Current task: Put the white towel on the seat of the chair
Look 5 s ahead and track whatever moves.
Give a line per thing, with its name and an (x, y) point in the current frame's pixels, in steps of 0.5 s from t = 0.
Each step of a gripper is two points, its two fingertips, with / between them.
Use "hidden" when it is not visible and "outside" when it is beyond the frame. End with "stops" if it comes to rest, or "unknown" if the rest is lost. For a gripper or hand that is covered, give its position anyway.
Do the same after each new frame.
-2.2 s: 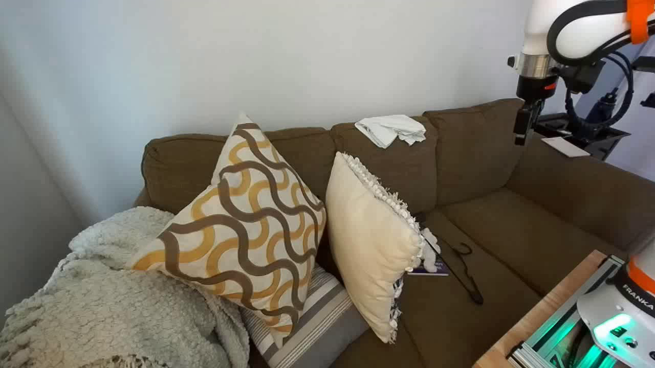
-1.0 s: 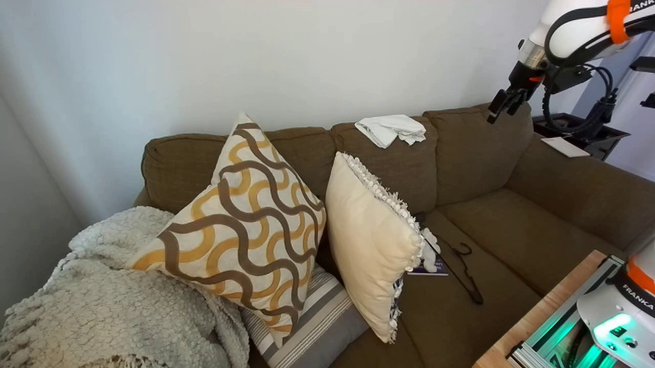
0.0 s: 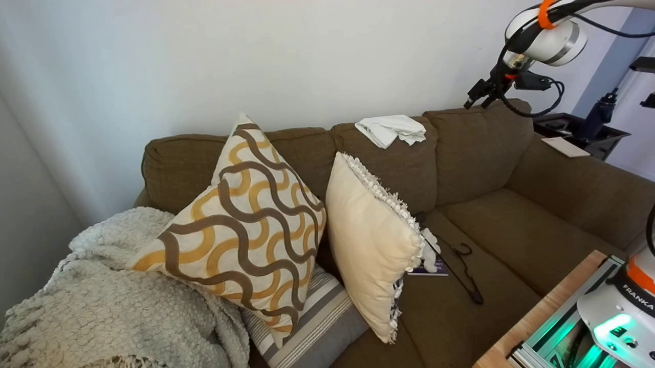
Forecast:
white towel: (391, 130) (391, 130) (391, 130) (391, 130) (391, 130) (391, 130) (391, 130) (391, 130) (391, 130) (395, 129) (408, 130)
gripper: (482, 107)/(467, 108) (482, 109)/(465, 109) (475, 120)/(459, 118) (472, 123)/(457, 121) (456, 114)/(442, 113) (441, 113)/(427, 111) (421, 125)/(407, 121) (420, 129)/(408, 125) (417, 131)/(413, 130) (421, 127)/(419, 127) (433, 111)/(432, 111)

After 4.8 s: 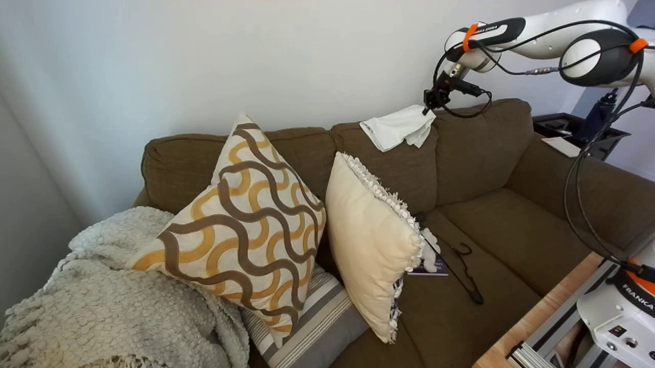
white towel: (399, 128) (421, 135) (448, 146) (453, 159) (478, 184) (505, 204) (518, 205) (511, 185) (484, 172) (456, 186) (455, 186)
gripper: (427, 115)/(425, 115) (447, 112)/(445, 111) (464, 122)/(462, 122) (468, 127)/(466, 126) (496, 161)/(493, 161) (519, 183)/(516, 182) (530, 184)/(527, 183) (516, 165)/(514, 164) (489, 151)/(488, 150) (461, 167)/(460, 166) (461, 167)/(460, 166)

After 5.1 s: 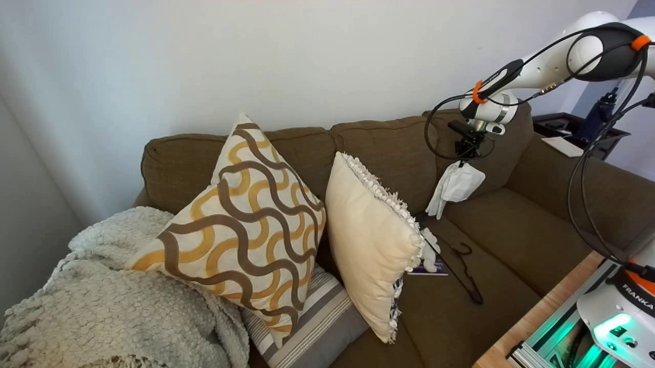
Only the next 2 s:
white towel: (455, 186) (459, 199) (464, 228) (477, 244) (490, 260)
gripper: (461, 167)/(459, 166) (461, 182)/(460, 181) (467, 212)/(465, 212) (498, 214)/(494, 215) (490, 206)/(475, 207)

